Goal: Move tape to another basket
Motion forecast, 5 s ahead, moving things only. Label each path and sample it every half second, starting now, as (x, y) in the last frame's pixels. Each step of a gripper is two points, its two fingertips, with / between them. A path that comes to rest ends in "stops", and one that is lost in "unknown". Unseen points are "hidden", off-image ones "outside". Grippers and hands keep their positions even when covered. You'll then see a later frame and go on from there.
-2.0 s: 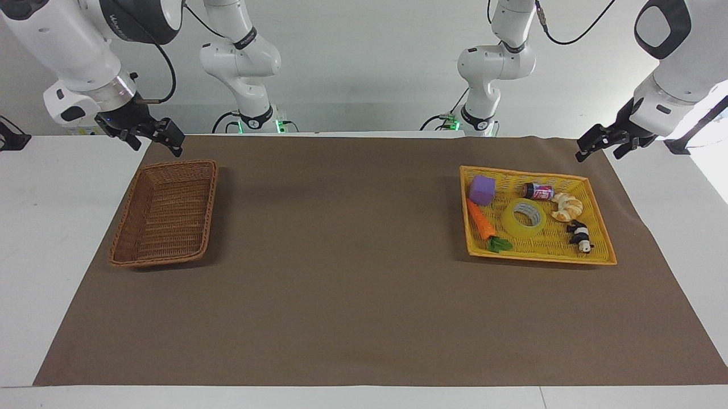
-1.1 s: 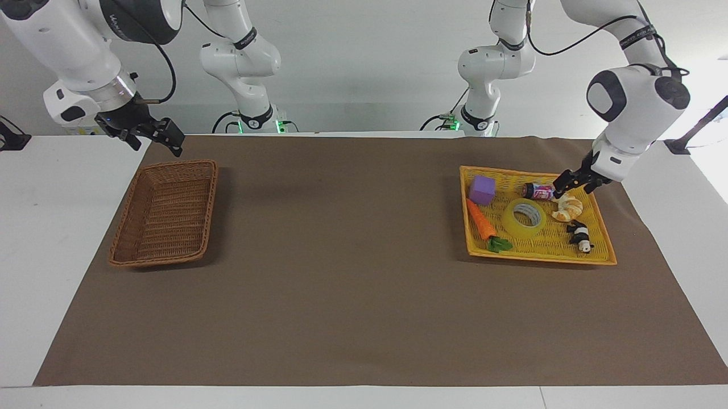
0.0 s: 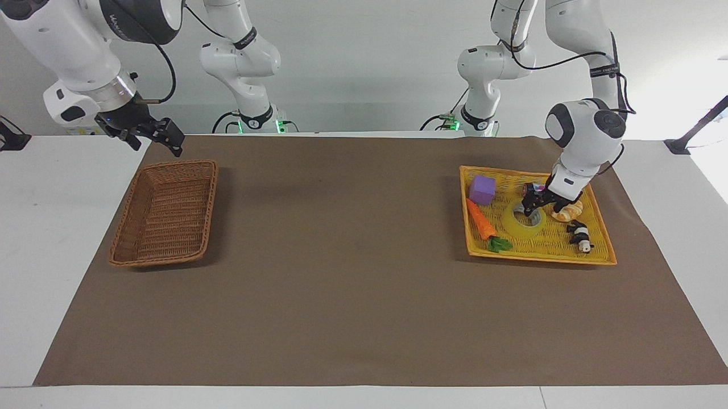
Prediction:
yellow tape roll: (524, 217) (524, 218) (522, 216) (528, 217) (467, 210) (419, 197) (421, 200) stops
robot's left gripper: (528, 215)/(555, 211) (520, 215)/(546, 212) (528, 218)/(536, 217) (538, 221)/(545, 221) (473, 215)/(479, 215) (426, 202)/(433, 202) (429, 205)/(435, 204) stops
robot's right gripper: (140, 148)/(178, 154) (140, 148)/(178, 154) (140, 148)/(178, 154) (140, 148)/(178, 154) (144, 142)/(182, 148) (164, 146)/(198, 138) (245, 165)/(273, 145) (326, 192)/(347, 170) (374, 201)/(395, 183) (390, 205)/(411, 187) (394, 210)/(416, 192)

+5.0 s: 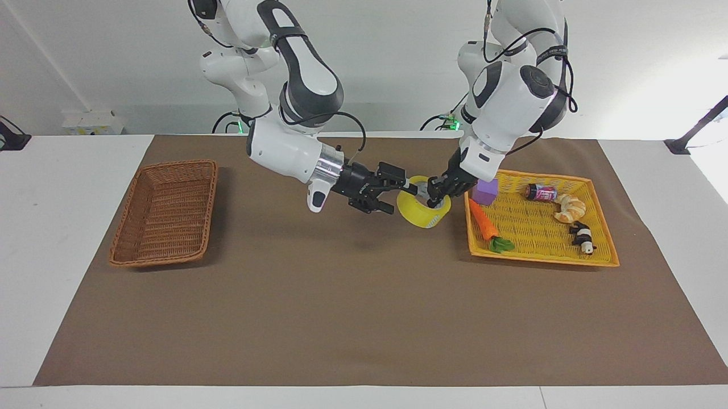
yellow tape roll: (423, 201) (423, 201) (424, 203) (425, 204) (425, 205) (390, 210) (328, 217) (210, 204) (171, 190) (185, 193) (184, 201)
robot's left gripper: (431, 207)/(437, 206) (431, 207)/(437, 206) (432, 209)/(438, 208) (433, 209)/(439, 208) (430, 209)/(441, 207) (452, 184)/(479, 180) (560, 186)/(582, 179) (599, 177)/(630, 175) (601, 176)/(637, 176) stops
robot's right gripper: (394, 210)/(416, 193) (402, 206)/(424, 188) (405, 206)/(423, 192) (407, 208)/(420, 197) (407, 208)/(420, 198) (402, 213)/(414, 202) (344, 222)/(355, 214) (189, 205)/(196, 199) (151, 189)/(159, 182) (172, 195)/(181, 185) (170, 203)/(179, 192)

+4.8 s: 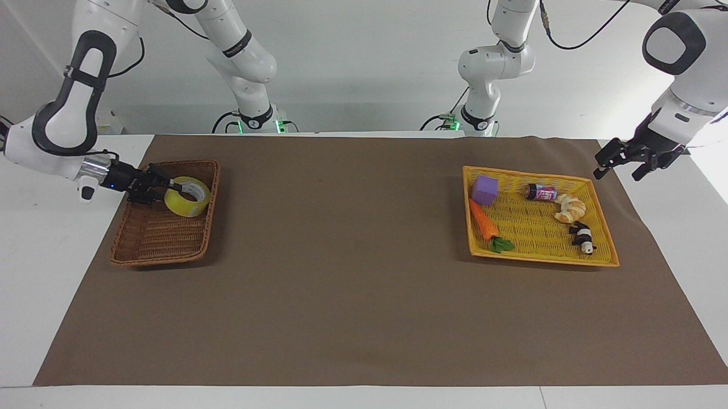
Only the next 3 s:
robot's left gripper: (599, 176)/(635, 177) (593, 167)/(632, 168) (575, 157)/(615, 160) (561, 156)/(600, 161) stops
robot's right gripper: (173, 200)/(181, 190) (150, 209)/(169, 195) (123, 202)/(158, 185) (147, 160)/(185, 154) (126, 137)/(170, 136) (125, 138)/(169, 137) unknown

